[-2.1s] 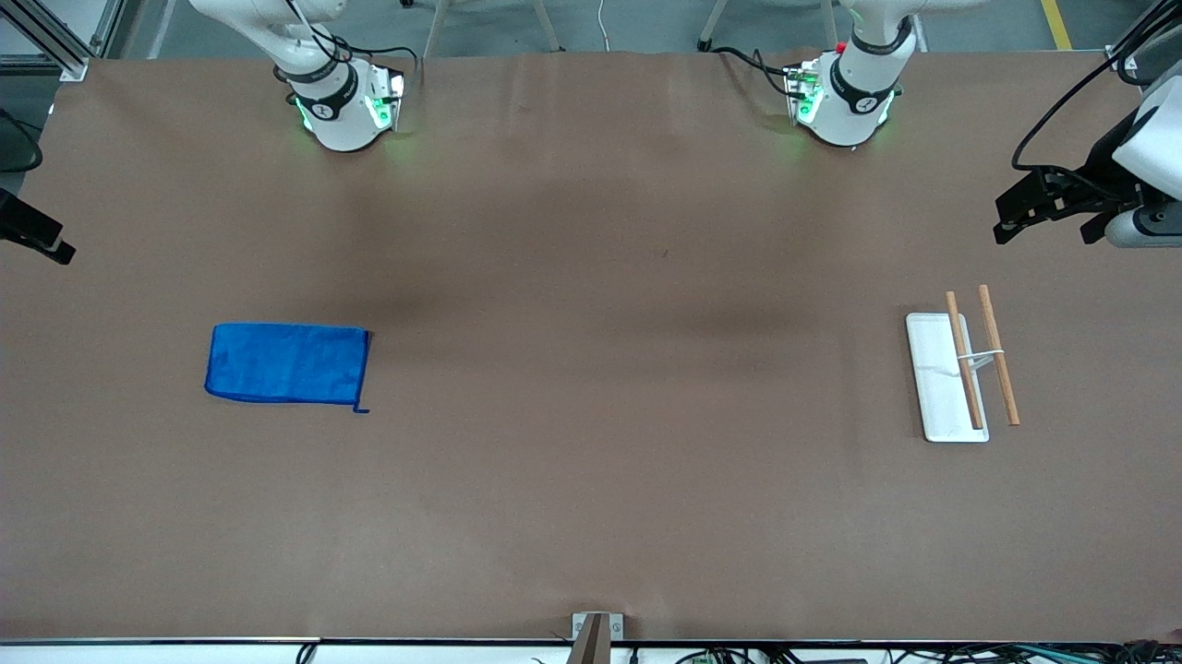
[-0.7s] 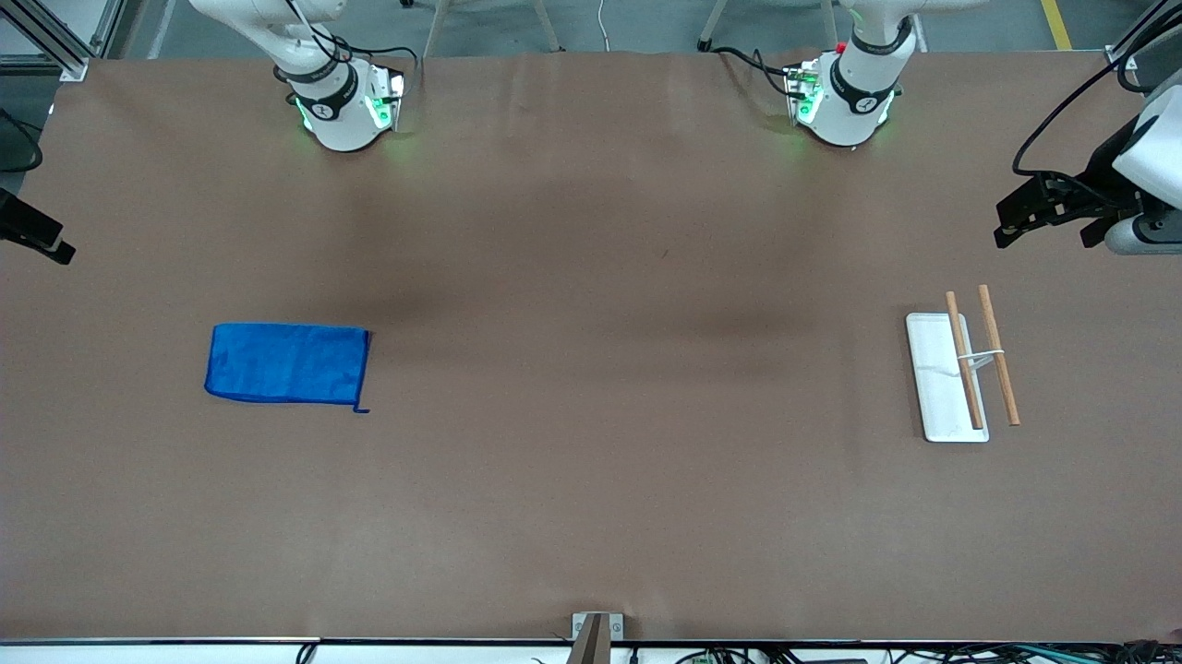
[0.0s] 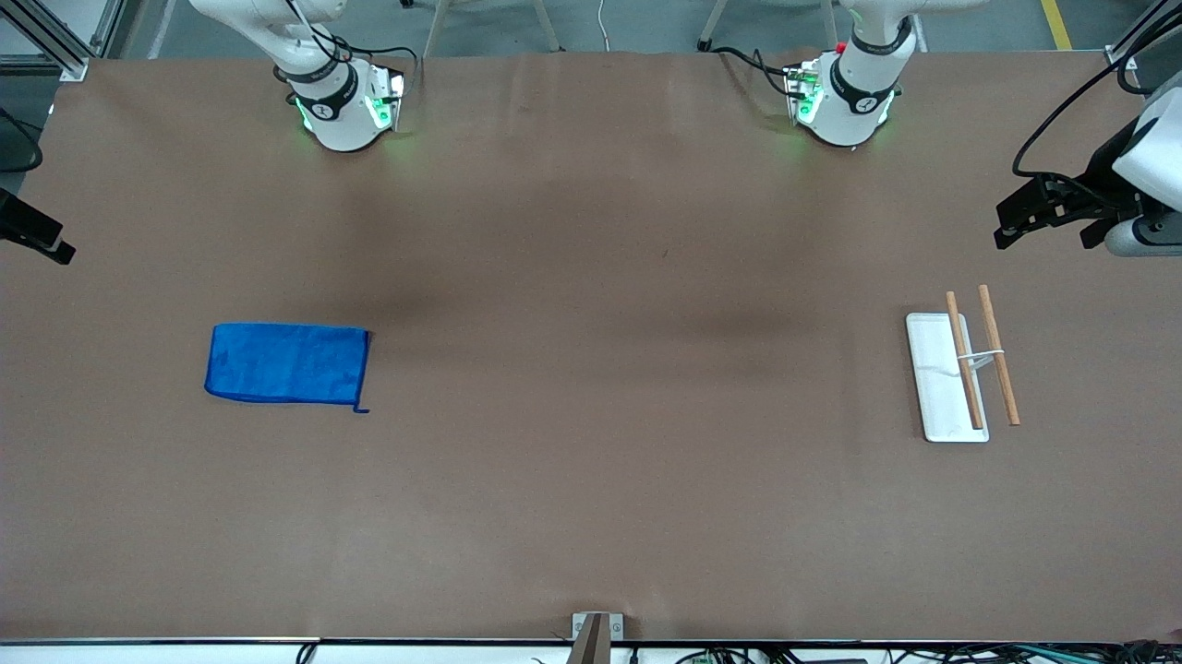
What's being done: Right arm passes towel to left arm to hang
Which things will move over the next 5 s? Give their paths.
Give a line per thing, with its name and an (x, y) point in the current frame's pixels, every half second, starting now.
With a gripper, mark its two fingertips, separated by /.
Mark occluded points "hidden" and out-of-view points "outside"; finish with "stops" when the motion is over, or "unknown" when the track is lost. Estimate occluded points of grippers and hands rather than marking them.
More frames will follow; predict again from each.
blue towel: (286, 363) (286, 363) (286, 363) (286, 363) (286, 363) (287, 363) (290, 363) (304, 358) (367, 345) (437, 327) (537, 289)
robot's left gripper: (1000, 243)/(1078, 242) (998, 246)/(1076, 245) (998, 246)/(1076, 246) (998, 247)/(1076, 247) (996, 251)/(1073, 251) (996, 251)/(1073, 251) (996, 252)/(1073, 251) (996, 252)/(1073, 251) (996, 252)/(1072, 251) (993, 251)/(1069, 251) (977, 239)/(1046, 251)
robot's right gripper: outside/(69, 258) outside/(68, 258) (22, 256)/(94, 264) (149, 342)/(205, 340) (217, 371)/(265, 368) (229, 371)/(273, 368) (246, 371)/(267, 369) (243, 362)/(246, 362) (263, 355)/(267, 355) (419, 331)/(422, 331) (540, 294)/(542, 294)

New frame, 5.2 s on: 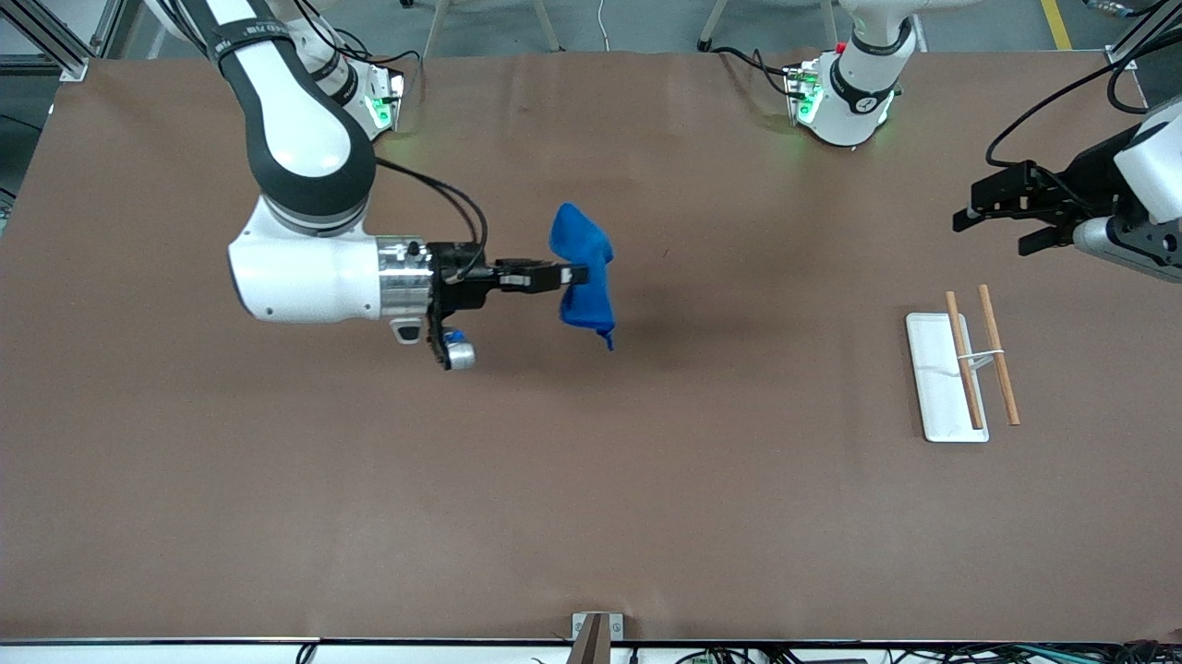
blue towel: (584, 271) (654, 217) (692, 201) (707, 194) (711, 190) (713, 190) (717, 190) (721, 190) (719, 204) (744, 261) (787, 315)
robot's left gripper: (956, 225)/(1015, 247) (875, 210)/(913, 241) (795, 203)/(817, 232) (775, 205)/(785, 230) (753, 213)/(752, 237) (734, 212)/(725, 240) (735, 208)/(726, 230) (730, 223)/(730, 224) (738, 230)/(737, 231) (748, 243)/(748, 244) (822, 278)/(823, 278)
robot's right gripper: (589, 272)/(591, 272) (659, 217)/(660, 218) (702, 194)/(702, 195) (721, 178)/(721, 179) (720, 182)/(720, 182) (724, 177)/(723, 178) (728, 180)/(728, 180) (730, 179)/(730, 180) (730, 181)/(729, 182) (666, 241)/(675, 244) (525, 338)/(556, 337)

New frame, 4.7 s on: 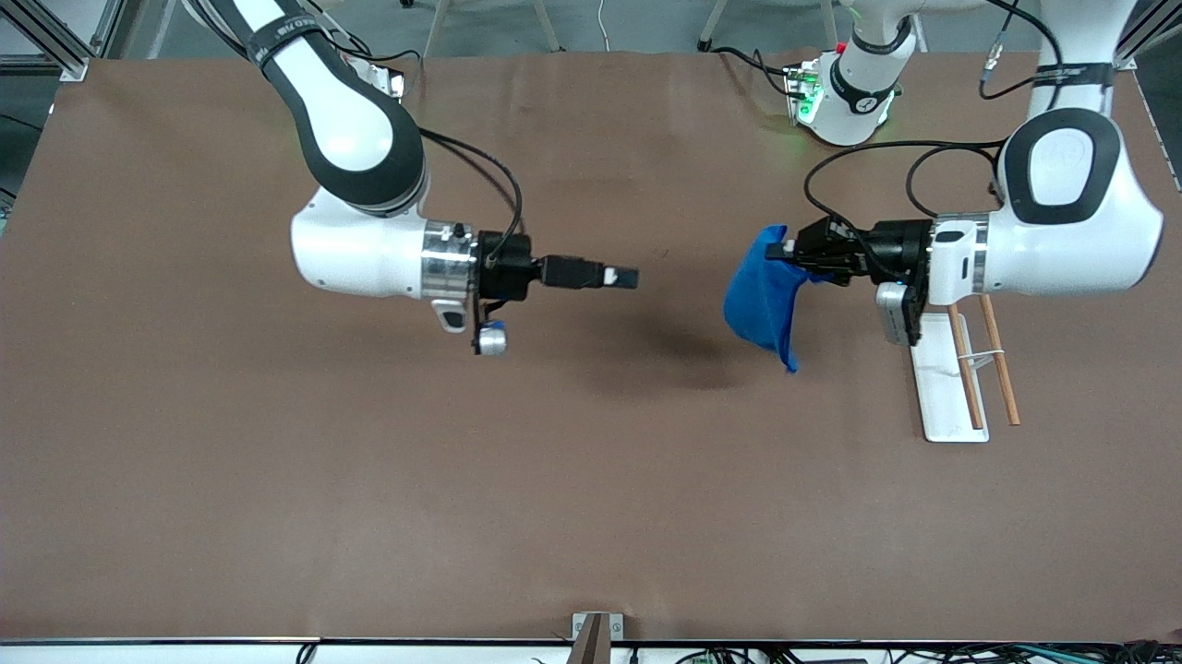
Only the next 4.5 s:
blue towel: (765, 295) (827, 329) (907, 349) (955, 350) (988, 352) (984, 357) (974, 360) (969, 360) stops
robot's left gripper: (770, 254)/(770, 255) (859, 291)/(861, 292) (936, 303)/(937, 304) (1014, 304)/(1016, 305) (1065, 312)/(1066, 312) (1073, 333)/(1074, 334) (1071, 359)/(1097, 370) (1081, 349)/(1156, 363) (1022, 284)/(1097, 291) (1021, 222)/(1103, 228)
robot's right gripper: (615, 281)/(634, 283) (442, 366)/(477, 366) (222, 378)/(271, 385) (68, 301)/(134, 310) outside/(63, 234) outside/(56, 250) outside/(64, 257) outside/(66, 256) stops

